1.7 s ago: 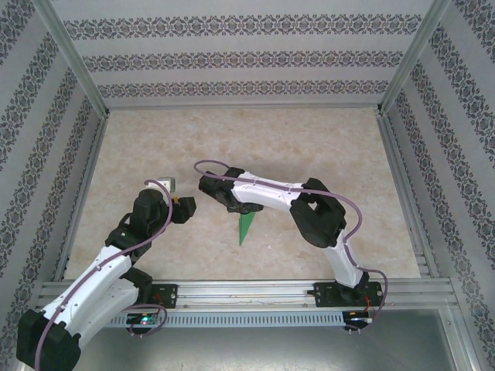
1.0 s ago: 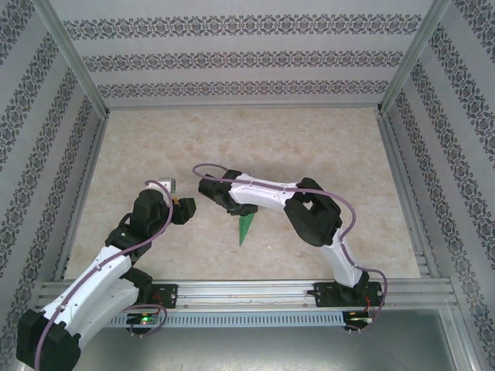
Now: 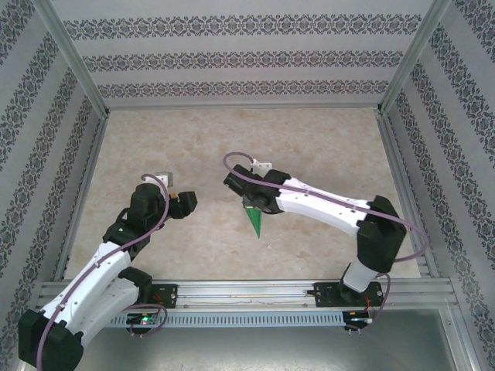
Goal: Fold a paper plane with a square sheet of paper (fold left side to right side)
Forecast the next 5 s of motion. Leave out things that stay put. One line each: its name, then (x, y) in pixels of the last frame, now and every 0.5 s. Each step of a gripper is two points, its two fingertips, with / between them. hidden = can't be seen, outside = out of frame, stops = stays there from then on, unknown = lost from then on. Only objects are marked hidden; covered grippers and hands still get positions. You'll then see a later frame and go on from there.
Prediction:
green paper plane: (254, 203) (274, 197) (276, 196) (268, 200) (260, 206) stops
robot's left gripper: (176, 195)/(193, 195) (177, 189)/(196, 188) (182, 187)/(200, 185) (188, 188)/(204, 185) (188, 188)/(204, 185) (188, 188)/(203, 185) (185, 186)/(202, 183) (178, 185)/(196, 182) (175, 184)/(194, 182) (172, 188)/(192, 185) (172, 189)/(192, 187)
robot's right gripper: (262, 194)/(262, 194) (285, 189)/(286, 189) (291, 189)/(291, 189) (270, 196)/(270, 196) (264, 203)/(264, 203) (262, 203)/(264, 204) (262, 202)/(269, 206) (268, 201)/(283, 206) (262, 207)/(280, 209) (251, 212)/(266, 211) (253, 215)/(263, 214)

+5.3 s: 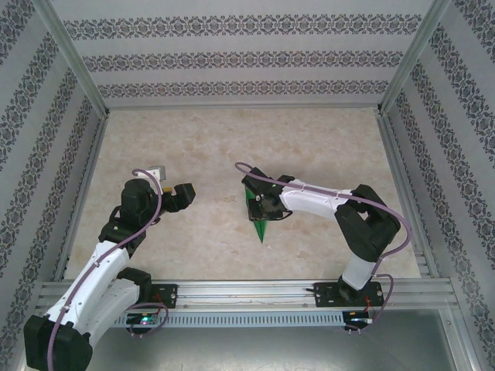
green paper plane: (258, 209) (258, 206) (259, 204) (260, 193) (262, 171) (263, 158) (262, 159) stops
robot's right gripper: (255, 217)/(263, 216) (257, 218)/(260, 218) (258, 219)/(260, 219) (260, 195)/(261, 195) (262, 169)/(263, 169) (262, 165)/(263, 165) (262, 169)/(265, 169) (258, 169)/(267, 169) stops

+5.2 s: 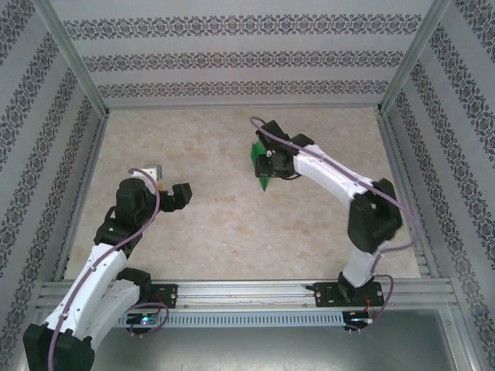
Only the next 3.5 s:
robot's left gripper: (162, 186)/(187, 186) (144, 175)/(172, 172) (135, 174)/(165, 169) (130, 177)/(159, 171) (131, 176)/(160, 171) (138, 177)/(166, 174) (141, 178)/(168, 176) (144, 171)/(171, 170)
robot's right gripper: (262, 171)/(277, 171) (300, 176)/(323, 178) (335, 179)/(364, 185) (333, 178)/(360, 182) (323, 173)/(349, 175) (322, 167)/(348, 169) stops

